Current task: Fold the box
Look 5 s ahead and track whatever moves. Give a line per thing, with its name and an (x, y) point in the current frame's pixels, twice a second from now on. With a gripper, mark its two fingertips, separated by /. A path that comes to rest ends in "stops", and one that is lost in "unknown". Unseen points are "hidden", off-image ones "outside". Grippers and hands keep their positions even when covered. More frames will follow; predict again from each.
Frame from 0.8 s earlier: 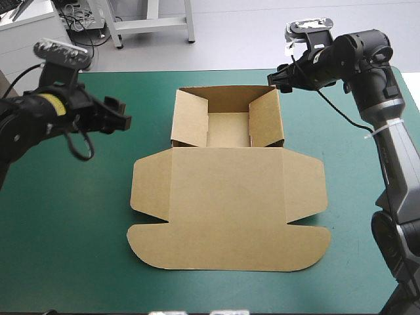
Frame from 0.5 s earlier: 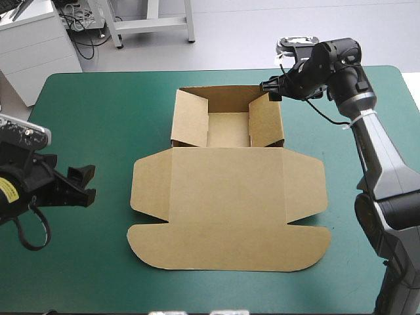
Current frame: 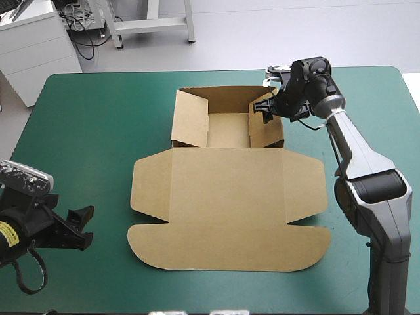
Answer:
brown cardboard box: (228, 182) (228, 182) (266, 172) (310, 166) (341, 167) (344, 172) stops
left gripper: (58, 196)/(93, 207) (61, 201)/(95, 213) (56, 201)/(91, 212) (54, 201)/(89, 212) (54, 201)/(89, 212) (54, 201)/(89, 212) (53, 201)/(88, 211) (51, 199)/(85, 210) (43, 191)/(78, 200) (34, 197)/(72, 205) (34, 207)/(72, 215)
right gripper: (266, 122)/(294, 120) (270, 128)/(279, 127) (305, 117)/(312, 117) (359, 113)/(366, 113) (406, 123)/(413, 124) (406, 135)/(419, 138) (386, 123)/(408, 126) (353, 92)/(379, 92) (297, 84)/(323, 76) (272, 107)/(302, 92) (280, 153)/(312, 136)

